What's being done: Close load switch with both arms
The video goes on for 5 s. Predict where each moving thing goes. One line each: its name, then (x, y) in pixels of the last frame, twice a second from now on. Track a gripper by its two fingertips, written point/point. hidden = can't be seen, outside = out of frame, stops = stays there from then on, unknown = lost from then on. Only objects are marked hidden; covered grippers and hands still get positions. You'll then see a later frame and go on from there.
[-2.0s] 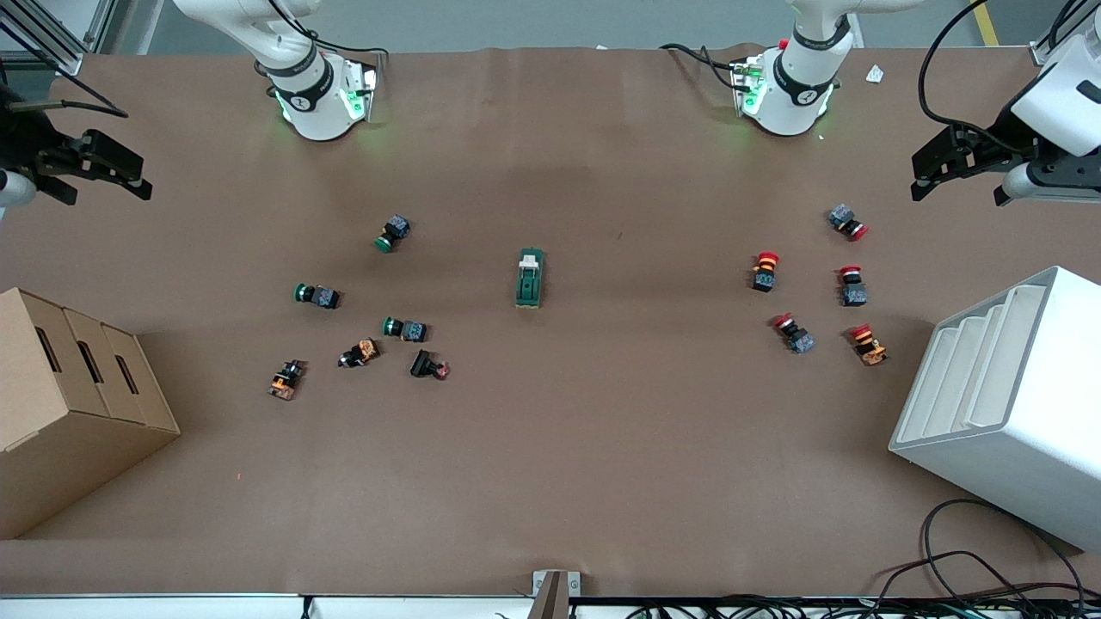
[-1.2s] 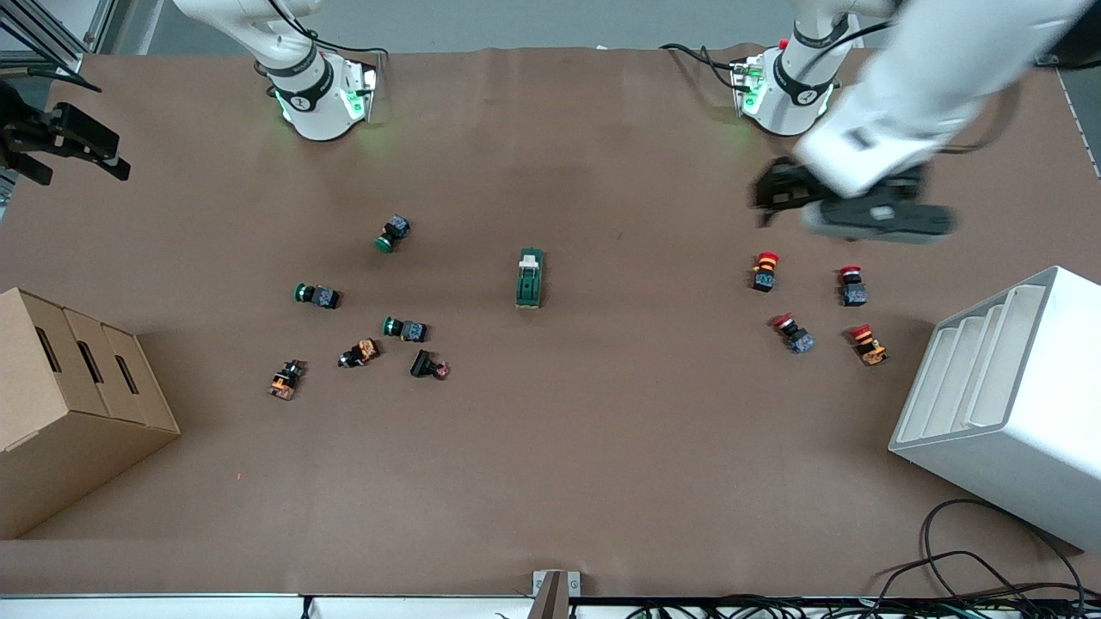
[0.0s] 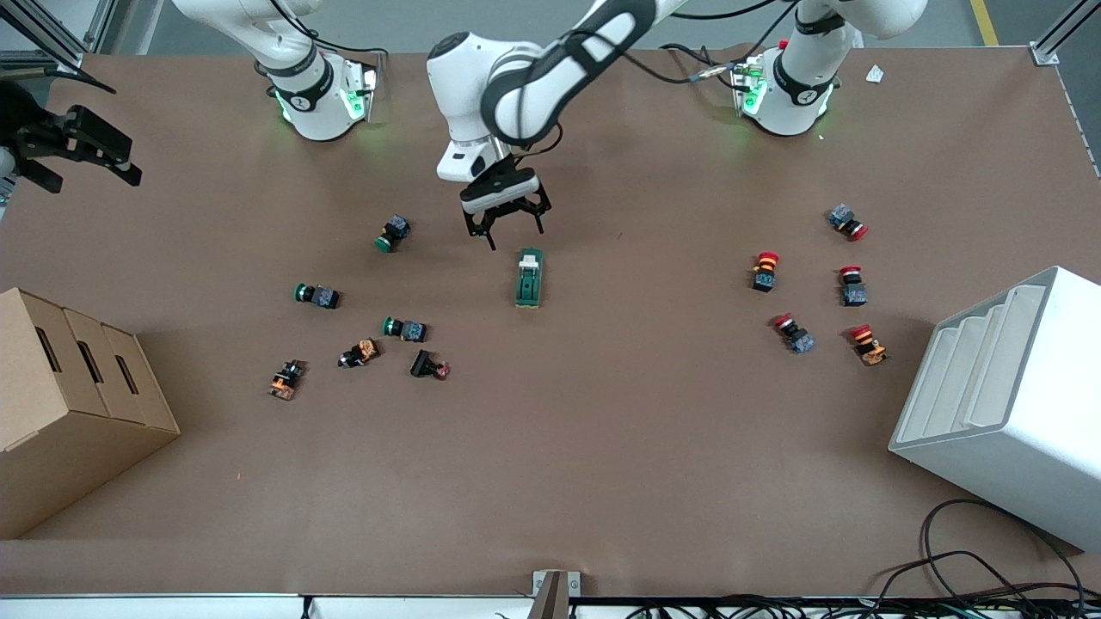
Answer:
robot's left gripper: (495, 248)/(539, 233) (508, 262)/(549, 254) (511, 264)/(553, 262) stops
robot's right gripper: (64, 187)/(138, 180) (54, 177)/(126, 173) (106, 230)/(169, 227) (174, 245)/(232, 258) (358, 256)/(403, 284) (491, 260)/(527, 290) (520, 252)/(554, 277) (523, 248)/(558, 272) (530, 250)/(565, 274) (531, 251)/(565, 276) (531, 257)/(566, 283)

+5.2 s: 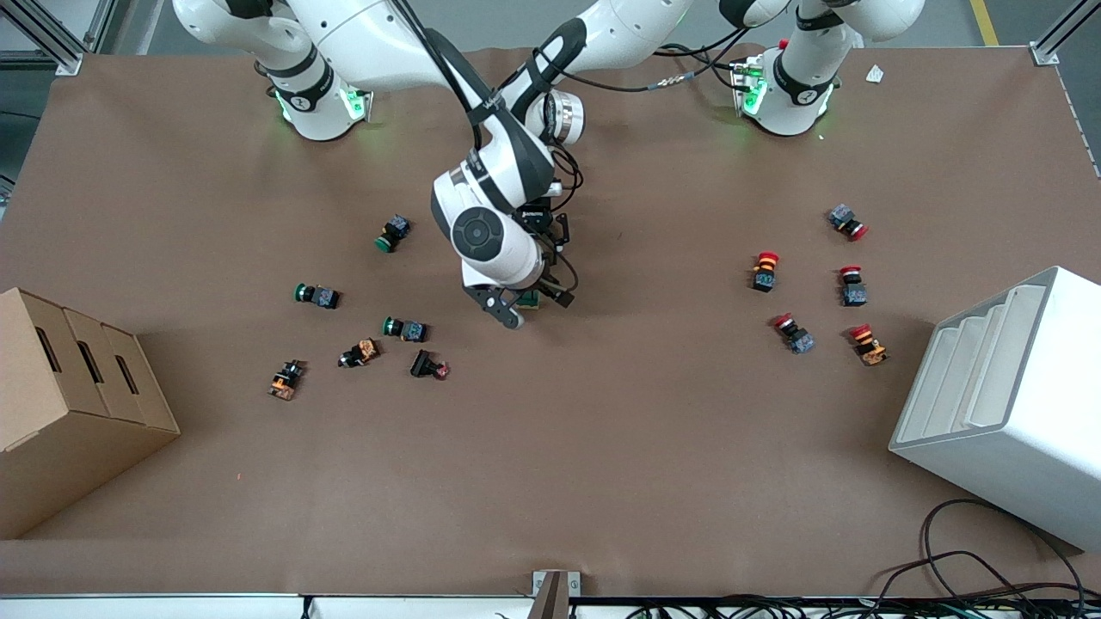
robot's left gripper: (512, 265)/(554, 265) (512, 265)/(554, 265) (512, 265)/(554, 265) (512, 265)/(554, 265) (512, 265)/(554, 265) (508, 265)/(550, 260) (496, 261)/(543, 252) (524, 259)/(580, 250) (614, 269)/(679, 266) (761, 291)/(833, 290) (829, 268)/(904, 265)
robot's right gripper: (530, 269)/(563, 296) (528, 277)/(561, 305) (529, 289)/(561, 316) (525, 299)/(557, 325) (423, 335)/(465, 356) (264, 337)/(318, 347) (166, 301)/(224, 305) (148, 279)/(209, 281) (122, 253)/(184, 255) (105, 230)/(169, 232) (96, 219)/(162, 220)

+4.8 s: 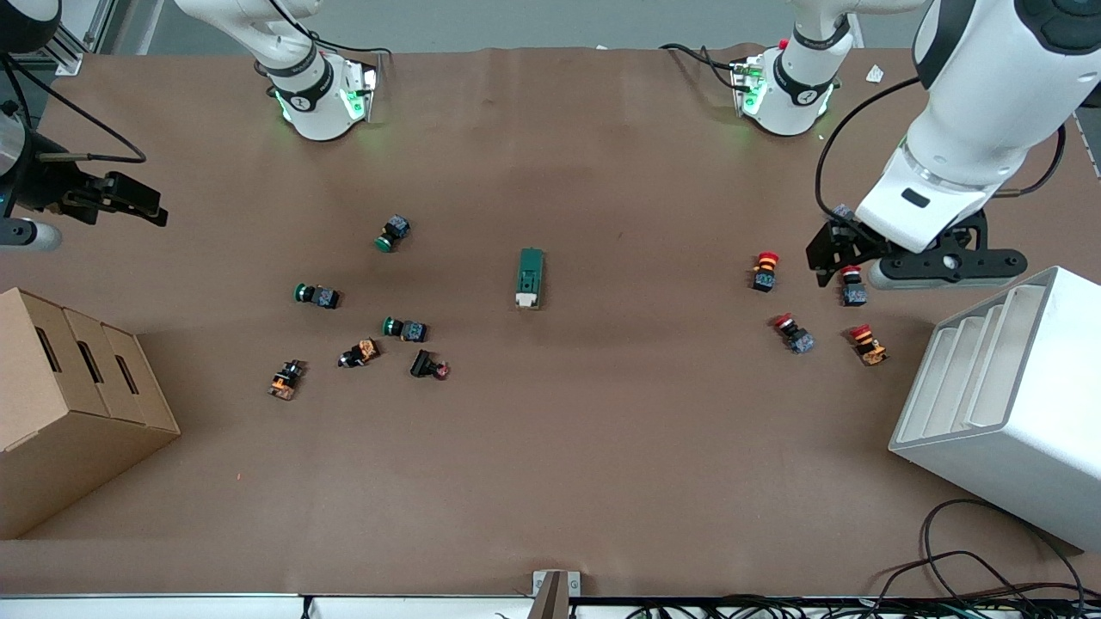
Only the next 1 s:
robot's left gripper: (823, 281)/(897, 279) (898, 232)/(973, 235) (899, 193)/(973, 199)
robot's right gripper: (98, 218)/(163, 220) (85, 221)/(152, 223) (71, 221)/(139, 223)

